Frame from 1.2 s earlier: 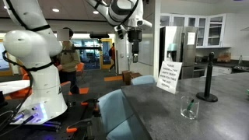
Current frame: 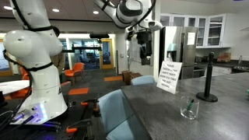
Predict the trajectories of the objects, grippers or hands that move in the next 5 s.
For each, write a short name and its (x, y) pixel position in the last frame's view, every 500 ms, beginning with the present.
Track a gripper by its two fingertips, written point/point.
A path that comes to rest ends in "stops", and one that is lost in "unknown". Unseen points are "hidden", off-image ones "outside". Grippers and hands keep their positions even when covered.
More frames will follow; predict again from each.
clear glass cup: (189, 108) (189, 108) (189, 108) (189, 108) (189, 108) (188, 106) (182, 99) (168, 95) (158, 97) (153, 99) (155, 100)
green marker: (190, 105) (190, 105) (190, 105) (190, 105) (190, 105) (189, 102) (182, 96) (167, 93) (157, 94) (152, 97) (153, 98)
gripper: (149, 65)/(144, 65) (174, 80)/(163, 78) (183, 93)/(171, 90) (185, 99)/(174, 95) (184, 101)/(180, 100) (183, 101)/(183, 101) (177, 93)/(176, 93) (164, 89)/(163, 89) (153, 91)/(153, 91) (150, 93)/(149, 93) (151, 95)/(150, 95)

